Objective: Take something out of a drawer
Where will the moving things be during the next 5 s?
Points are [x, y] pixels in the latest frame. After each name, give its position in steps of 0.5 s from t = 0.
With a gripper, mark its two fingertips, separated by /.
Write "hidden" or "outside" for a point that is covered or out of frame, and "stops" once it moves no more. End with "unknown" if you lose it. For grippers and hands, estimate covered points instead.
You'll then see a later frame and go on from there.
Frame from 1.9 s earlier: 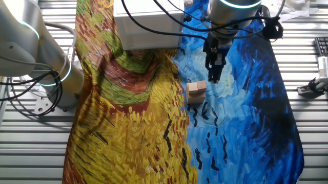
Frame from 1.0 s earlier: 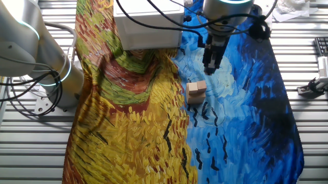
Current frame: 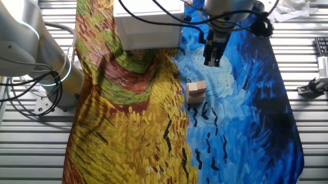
black robot gripper: [206, 65]/[217, 66] [213, 49]/[225, 49] [218, 35]/[230, 33] [215, 26]/[227, 24] [213, 18]/[225, 16] [213, 15]/[225, 13] [214, 15]/[225, 12] outside outside outside outside

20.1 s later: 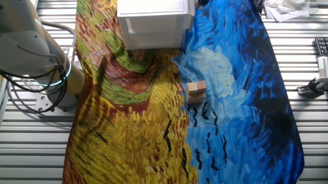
white plastic drawer: [161, 11] [161, 11] [161, 11] [161, 11] [161, 11] [161, 11] [163, 11] [166, 11] [169, 10] [171, 10] [174, 9]
white plastic drawer cabinet: [153, 19] [153, 19] [153, 19] [153, 20] [153, 20] [153, 20] [154, 20] [155, 20] [157, 20] stops
black robot gripper: [199, 5]/[199, 2] [199, 5]/[199, 2] [199, 5]/[199, 2] [199, 5]/[199, 2] [199, 5]/[199, 2] [199, 5]/[199, 2] [201, 4]/[201, 1] [203, 3]/[203, 0] [206, 2]/[206, 0] [209, 1]/[209, 0] [211, 1]/[211, 0]

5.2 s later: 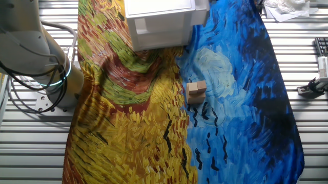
white plastic drawer: [175, 9] [178, 9] [180, 8] [184, 7] [187, 7] [188, 6] [190, 5] [193, 5] [195, 5] [197, 4] [198, 4]

